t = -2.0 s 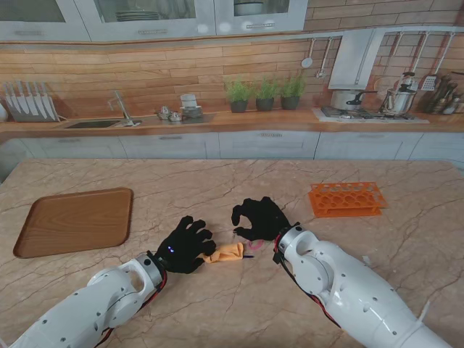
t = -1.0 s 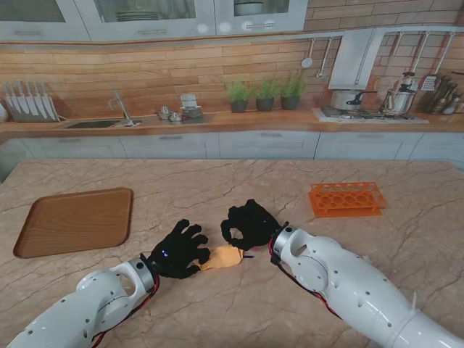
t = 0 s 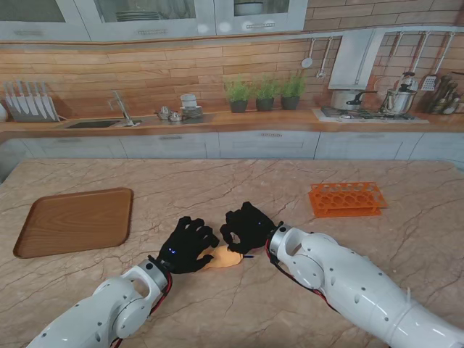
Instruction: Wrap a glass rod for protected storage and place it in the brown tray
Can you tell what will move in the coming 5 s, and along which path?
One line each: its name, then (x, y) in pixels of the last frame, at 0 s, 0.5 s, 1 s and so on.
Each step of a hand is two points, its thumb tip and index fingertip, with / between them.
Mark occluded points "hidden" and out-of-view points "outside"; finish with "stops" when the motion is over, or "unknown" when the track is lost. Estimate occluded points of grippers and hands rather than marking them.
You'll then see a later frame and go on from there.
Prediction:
orange cloth: (219, 257) (219, 257) (218, 256) (217, 254) (218, 257) (218, 253) (219, 250) (219, 247) stops
left hand: (212, 257)/(217, 244) (213, 265)/(215, 247) (210, 263)/(213, 246) (207, 262)/(210, 242) (218, 264)/(216, 238) (222, 260)/(220, 235) (226, 255)/(224, 233) (229, 252)/(227, 230) (226, 252)/(226, 229) stops
right hand: (229, 247)/(228, 242) (232, 262)/(228, 246) (234, 259)/(225, 243) (235, 257)/(223, 246) (238, 256)/(228, 247) (236, 253)/(228, 245) (235, 251)/(228, 242) stops

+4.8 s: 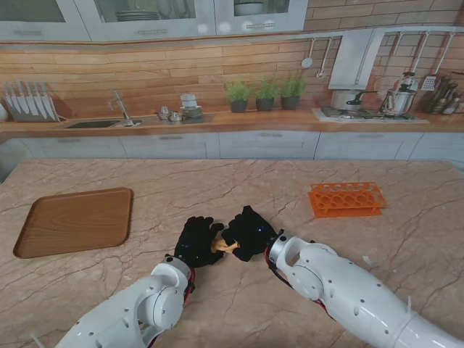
orange cloth: (219, 246) (220, 246) (221, 244) (222, 244) (224, 244) (225, 244) (223, 241) (223, 239) (222, 241) (224, 242) (222, 237)
left hand: (223, 254)/(223, 226) (227, 252)/(226, 229) (228, 249)/(228, 231) (232, 252)/(229, 233) (239, 254)/(229, 232) (246, 255)/(230, 231) (239, 236)/(228, 228) (242, 242)/(231, 229) (234, 246)/(232, 231) (237, 247)/(235, 232) (237, 242)/(232, 228)
right hand: (233, 251)/(228, 243) (231, 248)/(226, 240) (230, 244)/(226, 237) (234, 244)/(228, 236) (240, 240)/(236, 232) (245, 236)/(243, 228) (246, 237)/(245, 230) (244, 236)/(248, 228) (249, 236)/(251, 229) (252, 234)/(255, 226) (259, 230)/(259, 218)

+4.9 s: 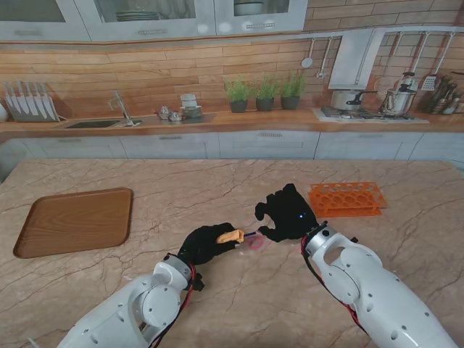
orange cloth: (223, 239) (217, 231) (212, 229) (210, 230) (210, 230) (212, 232) (217, 236) (222, 240) (224, 243) stops
thin blue glass rod: (230, 239) (222, 231) (217, 229) (215, 229) (215, 229) (217, 232) (222, 236) (227, 240) (229, 244) stops
left hand: (239, 244)/(234, 229) (231, 236)/(225, 221) (226, 234)/(219, 219) (224, 234)/(217, 219) (224, 234)/(217, 219) (226, 237)/(219, 222) (231, 242)/(223, 227) (236, 248)/(229, 231) (240, 251)/(232, 234) (240, 253)/(233, 235) (240, 256)/(232, 236)
right hand: (259, 229)/(260, 218) (259, 235)/(255, 218) (257, 236)/(252, 217) (255, 242)/(248, 223) (257, 248)/(251, 237) (254, 241)/(253, 234) (255, 239)/(254, 234) (256, 240)/(254, 234) (255, 240)/(253, 233) (251, 242)/(251, 233) (246, 243)/(250, 235)

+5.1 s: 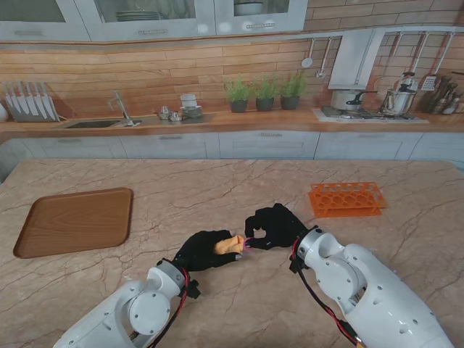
left hand: (240, 257)/(231, 236) (242, 260)/(229, 236) (241, 260)/(231, 239) (246, 260)/(231, 237) (246, 252)/(230, 236) (246, 252)/(232, 237) (244, 251)/(231, 236) (236, 245)/(229, 232) (236, 247)/(231, 233) (235, 242)/(228, 231) (235, 241)/(228, 231)
right hand: (246, 243)/(249, 236) (243, 245)/(246, 238) (241, 246)/(246, 239) (242, 245)/(246, 239) (242, 246)/(245, 239) (244, 246)/(246, 240) (246, 248)/(247, 240) (249, 244)/(250, 233) (256, 238)/(253, 235) (254, 237)/(250, 225) (251, 240)/(247, 229)

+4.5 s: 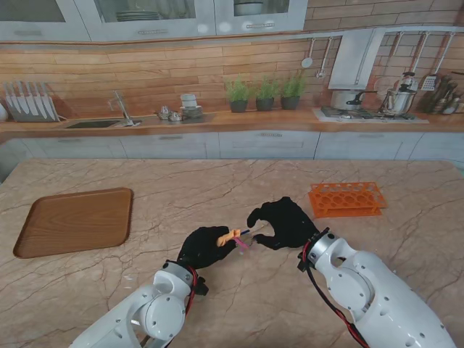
orange cloth: (223, 240) (222, 239) (222, 239) (221, 239) (222, 240) (223, 241) (224, 243) (224, 243) (225, 245) (224, 248) (224, 250)
pink rubber band: (240, 242) (240, 241) (239, 240) (239, 237) (243, 234) (246, 232) (248, 231) (246, 233) (243, 236) (239, 238) (239, 240)
left hand: (235, 242)/(228, 231) (235, 241)/(228, 231) (235, 241)/(227, 231) (235, 240)/(227, 231) (236, 240)/(227, 232) (237, 242)/(229, 233) (238, 243)/(230, 235) (239, 244)/(231, 236) (242, 249)/(231, 236) (244, 245)/(229, 235) (243, 240)/(229, 235)
right hand: (254, 237)/(250, 225) (251, 240)/(247, 229) (248, 244)/(243, 232) (245, 242)/(242, 233) (250, 232)/(246, 227) (252, 229)/(248, 224) (252, 227)/(249, 221) (247, 227)/(244, 224) (243, 231)/(240, 227) (239, 235)/(236, 231) (240, 235)/(236, 232)

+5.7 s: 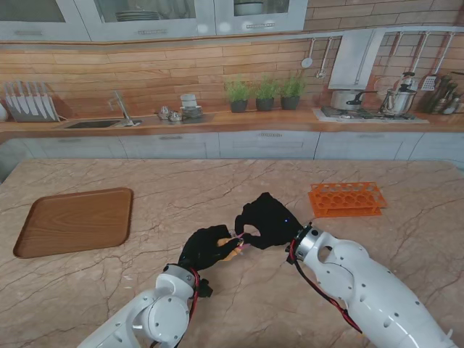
orange cloth: (225, 249) (225, 250) (225, 250) (223, 247) (223, 244) (223, 242) (222, 240) (221, 239) (222, 240) (223, 243) (224, 245)
thin blue glass rod: (231, 248) (231, 249) (231, 248) (230, 243) (229, 240) (229, 239) (227, 236) (227, 235) (228, 236) (230, 240) (231, 241)
left hand: (241, 241)/(230, 233) (242, 243)/(232, 235) (242, 244)/(233, 236) (241, 240)/(232, 232) (241, 236)/(231, 229) (241, 234)/(232, 227) (239, 232)/(229, 225) (237, 230)/(228, 225) (239, 232)/(229, 226) (240, 236)/(231, 230) (241, 239)/(232, 232)
right hand: (243, 236)/(239, 233) (247, 236)/(244, 232) (252, 239)/(249, 235) (251, 243)/(250, 238) (253, 243)/(252, 237) (254, 243)/(254, 236) (254, 243)/(255, 236) (255, 243)/(255, 237) (257, 241)/(257, 236) (260, 241)/(259, 235) (260, 240)/(260, 235)

